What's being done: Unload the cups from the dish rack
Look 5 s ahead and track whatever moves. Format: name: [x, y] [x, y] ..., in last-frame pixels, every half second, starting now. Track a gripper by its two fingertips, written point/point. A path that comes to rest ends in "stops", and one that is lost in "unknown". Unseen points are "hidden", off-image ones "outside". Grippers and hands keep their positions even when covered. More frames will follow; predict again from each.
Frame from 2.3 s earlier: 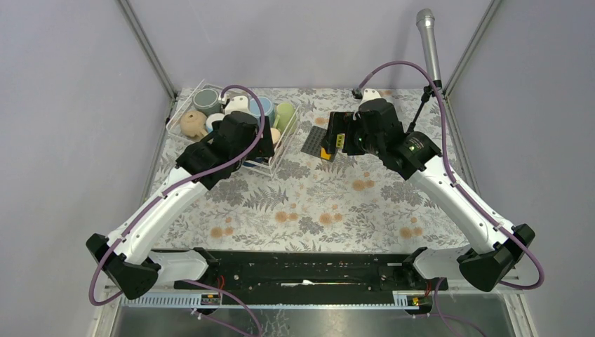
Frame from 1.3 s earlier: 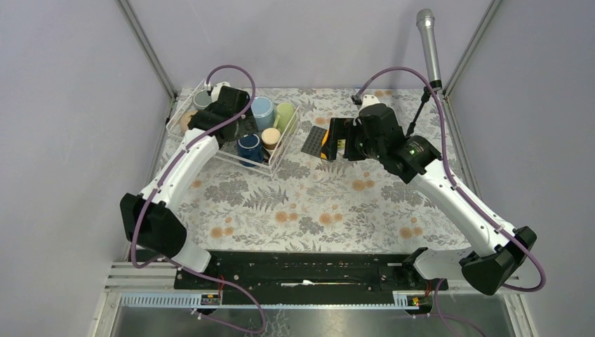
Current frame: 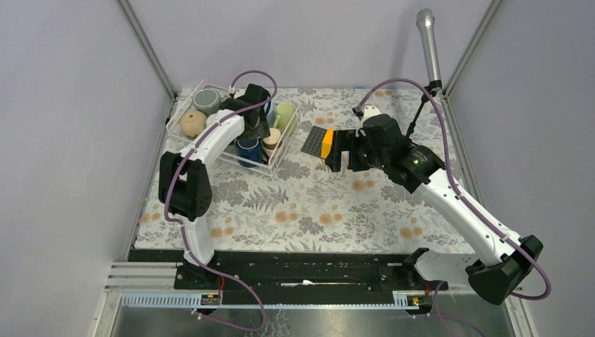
dark blue mug: [248, 152] [248, 152] [247, 153] [246, 151] [244, 149] [242, 148] [239, 145] stops
robot's right gripper: [326, 161]/[353, 158] [326, 164]/[352, 160] [325, 166]/[350, 162] [323, 167]/[348, 164] [312, 156]/[337, 154] [297, 144]/[319, 143] [284, 142]/[305, 140] [258, 155]/[277, 142] [250, 157]/[262, 147] [252, 155]/[259, 148] [252, 152]/[254, 151]

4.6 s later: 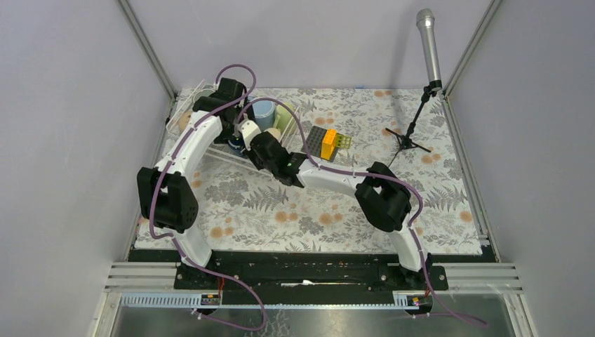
dark blue mug: [238, 143] [238, 143] [240, 142] [241, 138] [256, 112] [289, 87] [295, 93] [296, 95] [292, 93] [289, 97] [298, 123]
robot's left gripper: [228, 142]/[253, 137] [228, 141]/[253, 136] [230, 127]/[255, 118] [214, 97]/[238, 81] [214, 88]/[235, 72] [254, 112]/[260, 100] [270, 102]/[265, 94] [276, 106]/[272, 96] [284, 100]/[278, 92] [287, 97]/[284, 94] [296, 95]/[296, 95]
robot's right gripper: [252, 153]/[255, 150] [252, 152]/[254, 151] [256, 154]/[257, 152] [252, 149]/[255, 147] [260, 125]/[263, 124] [295, 103]/[297, 103] [296, 110]/[299, 111] [302, 109]/[304, 110] [297, 109]/[299, 110] [294, 114]/[295, 115] [299, 113]/[312, 117]

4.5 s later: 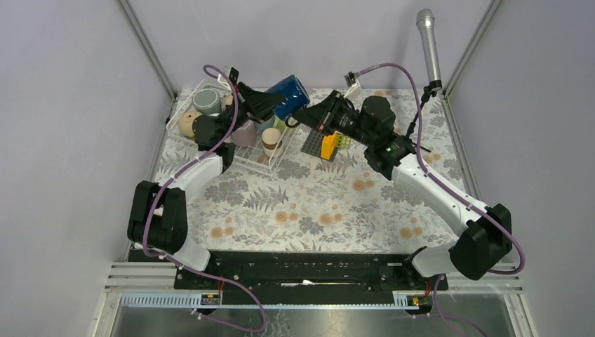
dark blue mug: [288, 97] [299, 126] [310, 154] [317, 179] [320, 183] stops
robot's left gripper: [287, 96]/[286, 95] [297, 96]/[297, 95] [315, 125]/[316, 125] [325, 185]/[327, 186] [331, 187]/[332, 188] [330, 193]/[332, 194] [330, 184]/[342, 190] [322, 161]/[345, 169] [269, 123]/[297, 122] [259, 127]/[285, 127] [260, 129]/[285, 127]
robot's right gripper: [294, 114]/[295, 114] [304, 114]/[319, 118] [361, 130]/[386, 135] [366, 129]/[396, 135] [387, 132]/[414, 144] [389, 132]/[416, 144] [388, 133]/[415, 145] [389, 133]/[416, 145] [379, 135]/[405, 145] [368, 138]/[394, 146] [367, 139]/[393, 147]

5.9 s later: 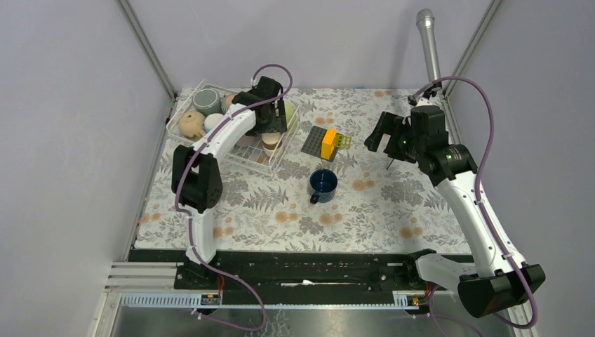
cream cup with brown band: [271, 142] [267, 145] [266, 146] [265, 147] [264, 149] [263, 149] [265, 145] [281, 128] [309, 126] [320, 121] [326, 124]
robot's left gripper: [258, 135]/[281, 132] [256, 137]/[277, 136] [253, 139]/[275, 138] [252, 141]/[275, 139] [251, 144]/[274, 142] [256, 145]/[273, 143] [249, 139]/[268, 138] [257, 121]/[277, 118] [302, 128]/[311, 120] [313, 122]/[315, 113] [322, 128]/[323, 119]
robot's right gripper: [366, 142]/[392, 149] [364, 143]/[390, 150] [362, 143]/[388, 150] [361, 145]/[387, 151] [359, 146]/[384, 152] [355, 148]/[381, 153] [347, 147]/[373, 151] [336, 136]/[359, 140] [327, 131]/[344, 132] [328, 127]/[339, 129] [330, 124]/[333, 125]

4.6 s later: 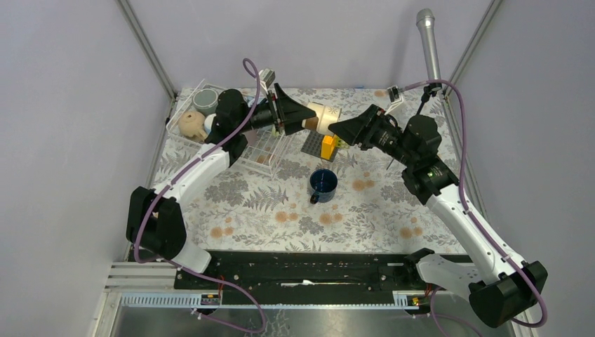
cream cup with brown band: [321, 118] [328, 126] [343, 145] [358, 165] [358, 181] [354, 185] stops
robot's left gripper: [315, 122]/[316, 113] [323, 129]/[323, 120] [316, 143]/[324, 132] [296, 150]/[314, 143] [287, 151]/[307, 147] [287, 151]/[307, 147] [286, 152]/[306, 149] [283, 147]/[305, 144] [258, 121]/[284, 117] [258, 124]/[278, 126] [265, 125]/[279, 129]
robot's right gripper: [329, 125]/[337, 127] [331, 125]/[331, 125] [340, 133]/[341, 133] [357, 158]/[357, 158] [351, 180]/[351, 180] [345, 184]/[345, 184] [341, 184]/[347, 184] [333, 172]/[360, 174] [338, 163]/[365, 165] stops

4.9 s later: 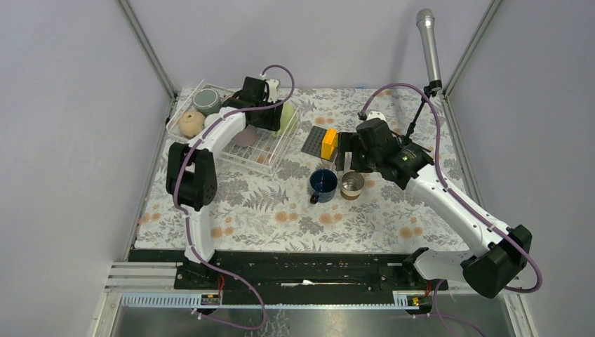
light green mug: [284, 115] [285, 117] [285, 119] [284, 114] [284, 106] [277, 92] [276, 82] [282, 81] [299, 84] [316, 97] [327, 104]
robot's left gripper: [265, 124]/[279, 128] [272, 127]/[281, 130] [277, 132]/[279, 132] [276, 129]/[278, 130] [275, 119]/[277, 120] [268, 105]/[271, 106] [266, 96]/[269, 97] [271, 100]/[274, 101] [292, 102]/[295, 102] [313, 118]/[315, 119] [326, 127]/[328, 126]
robot's right gripper: [336, 162]/[364, 162] [336, 163]/[364, 163] [336, 163]/[364, 163] [336, 163]/[364, 163] [337, 163]/[365, 163] [338, 163]/[365, 163] [336, 160]/[364, 161] [338, 140]/[361, 145] [336, 128]/[352, 133] [342, 119]/[351, 125] [343, 113]/[347, 117]

